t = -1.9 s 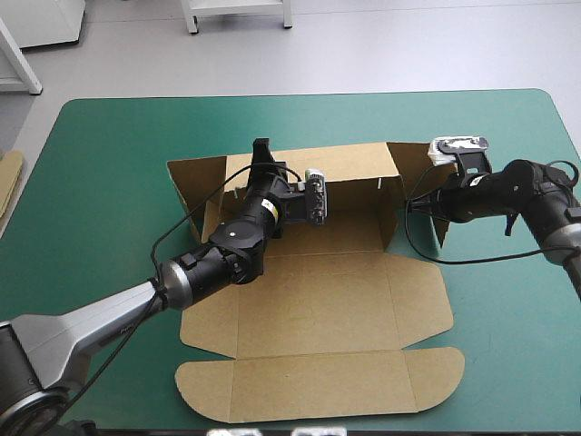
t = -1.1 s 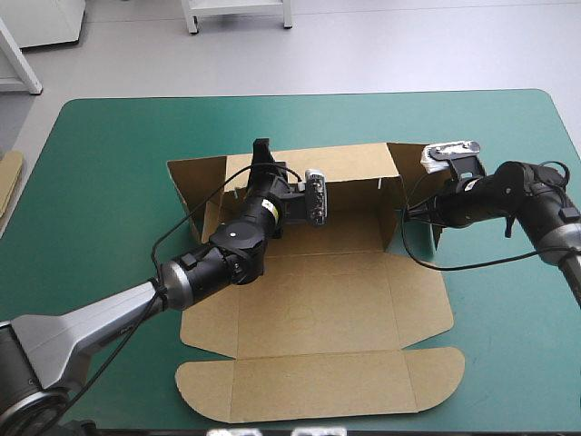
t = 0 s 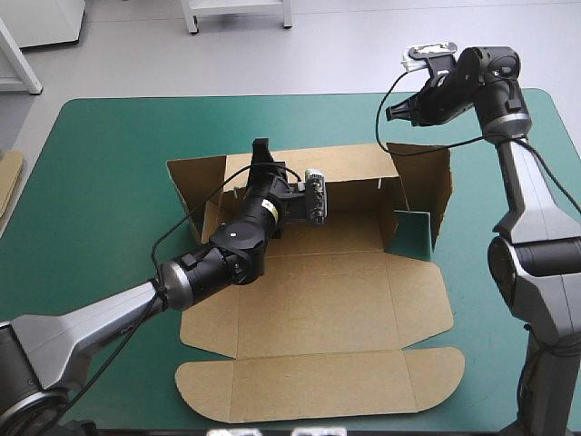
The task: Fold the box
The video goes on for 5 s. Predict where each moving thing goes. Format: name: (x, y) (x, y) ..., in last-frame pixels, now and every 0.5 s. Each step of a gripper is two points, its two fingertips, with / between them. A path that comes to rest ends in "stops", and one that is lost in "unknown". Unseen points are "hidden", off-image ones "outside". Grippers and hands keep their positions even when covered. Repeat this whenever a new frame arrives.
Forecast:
brown cardboard box: (315, 278) (315, 278) (314, 279) (314, 279) (312, 279) (310, 280) (308, 279) (305, 279) (301, 280) (304, 285) (308, 289)
left gripper: (270, 169)/(271, 177) (270, 169)/(271, 177) (270, 169)/(271, 177) (270, 169)/(271, 177) (270, 169)/(271, 177) (268, 169)/(269, 177) (266, 168)/(266, 176) (261, 166)/(262, 175) (256, 167)/(258, 178) (253, 173)/(267, 201) (263, 177)/(284, 218)
right gripper: (416, 114)/(422, 116) (413, 126)/(419, 128) (416, 148)/(422, 150) (415, 165)/(421, 167) (403, 191)/(408, 196) (386, 205)/(390, 210) (371, 201)/(374, 206) (354, 195)/(358, 201) (357, 192)/(361, 197) stops

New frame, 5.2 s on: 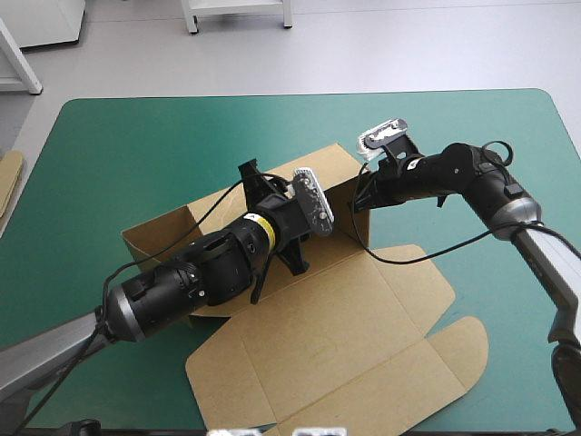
brown cardboard box: (310, 292) (310, 291) (325, 277) (347, 272) (349, 265) (345, 259) (344, 257) (344, 257) (349, 260) (363, 269) (357, 275)
left gripper: (274, 179)/(296, 223) (139, 103)/(182, 124) (50, 139)/(80, 138) (40, 158)/(69, 155) (42, 163)/(73, 160) stops
right gripper: (357, 192)/(362, 196) (359, 191)/(364, 195) (376, 174)/(382, 177) (401, 159)/(409, 161) (398, 148)/(405, 150) (397, 130)/(406, 136) (403, 120)/(415, 134) (394, 164)/(405, 180) (392, 163)/(412, 173) (405, 165)/(420, 168) (399, 178)/(410, 179)

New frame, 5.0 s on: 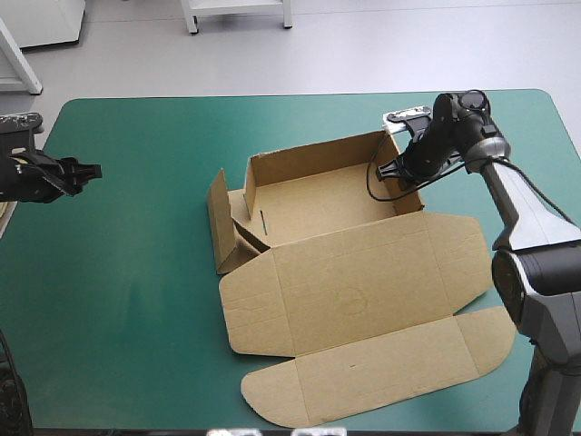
brown cardboard box: (357, 275) (356, 274) (355, 274) (352, 272) (347, 270) (329, 227) (329, 214) (336, 213) (350, 211) (352, 209) (340, 213)
left gripper: (44, 164)/(74, 162) (44, 164)/(75, 162) (44, 164)/(75, 162) (48, 167)/(78, 164) (55, 172)/(83, 169) (112, 185)/(126, 195) (168, 166)/(178, 177) (198, 139)/(202, 148) (215, 122)/(219, 131) (249, 126)/(250, 135) (251, 133)/(253, 139)
right gripper: (399, 179)/(409, 180) (394, 178)/(407, 177) (389, 177)/(405, 175) (386, 174)/(400, 172) (384, 169)/(394, 169) (394, 132)/(403, 132) (402, 116)/(411, 116) (406, 117)/(415, 117) (410, 119)/(419, 119) (411, 118)/(420, 118) (401, 125)/(410, 125)

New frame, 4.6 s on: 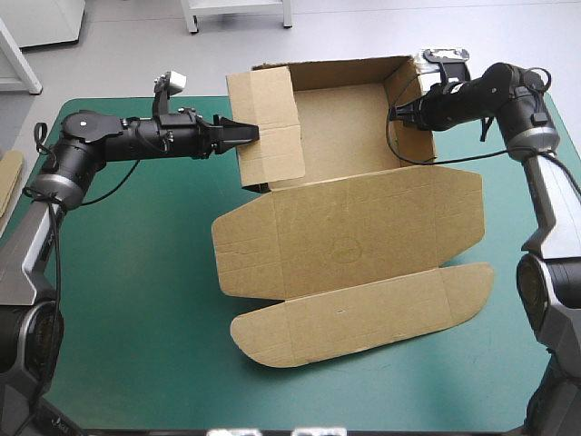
brown cardboard box: (351, 209) (337, 214) (323, 219) (309, 225) (312, 242) (313, 246) (315, 243) (315, 243) (315, 243) (315, 243) (319, 246)
left gripper: (258, 128)/(258, 137) (249, 134)/(252, 140) (240, 140)/(246, 143) (232, 146)/(241, 146) (239, 157)/(248, 157) (241, 161)/(250, 161) (229, 168)/(259, 174) (221, 142)/(254, 149) (166, 168)/(205, 177) (111, 199)/(157, 211) (74, 240)/(123, 254)
right gripper: (410, 118)/(419, 118) (398, 127)/(408, 127) (387, 135)/(396, 135) (375, 144)/(384, 144) (377, 161)/(386, 161) (377, 165)/(388, 165) (369, 161)/(392, 157) (373, 146)/(399, 141) (379, 137)/(406, 133) (381, 138)/(407, 133) (372, 161)/(392, 158)

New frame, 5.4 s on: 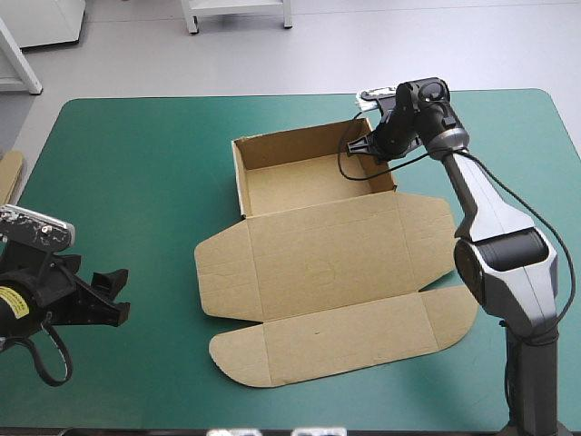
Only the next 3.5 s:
brown cardboard box: (330, 254) (448, 248) (499, 246) (510, 247) (516, 247) stops
left gripper: (79, 259)/(126, 272) (80, 257)/(126, 269) (80, 257)/(126, 268) (79, 258)/(126, 269) (62, 258)/(111, 268) (28, 259)/(81, 267) (36, 294)/(86, 302) (76, 319)/(113, 330)
right gripper: (378, 160)/(387, 159) (516, 161)/(526, 161) outside outside outside (516, 107)/(568, 109) (462, 201)/(512, 185) (470, 300)/(521, 311)

